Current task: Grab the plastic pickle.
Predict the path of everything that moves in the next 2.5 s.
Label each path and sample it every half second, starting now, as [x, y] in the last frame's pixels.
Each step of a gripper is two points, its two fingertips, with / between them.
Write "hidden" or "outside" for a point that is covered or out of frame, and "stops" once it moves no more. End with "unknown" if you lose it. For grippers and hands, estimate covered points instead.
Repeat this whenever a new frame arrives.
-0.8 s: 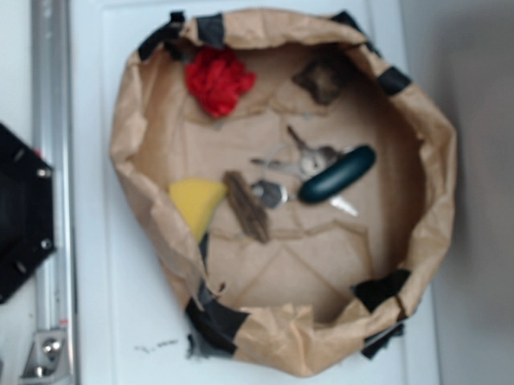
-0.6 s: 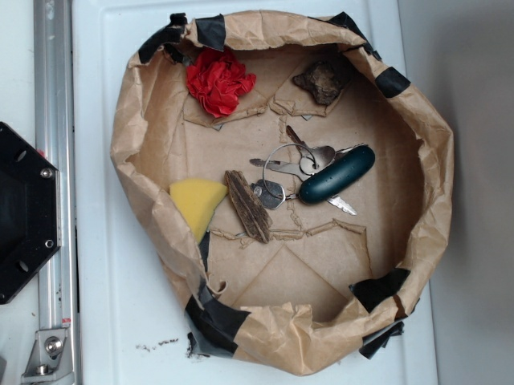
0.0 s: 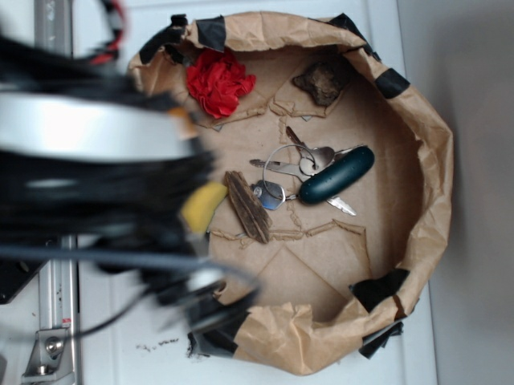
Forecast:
dark green plastic pickle: [337, 174] hidden hidden [332, 168] [345, 166] hidden
black robot gripper: [165, 237]/[157, 136] [326, 206]/[298, 122] [329, 203]/[304, 132] [331, 194]/[314, 144] [344, 185]/[333, 151] [339, 175]/[334, 140]

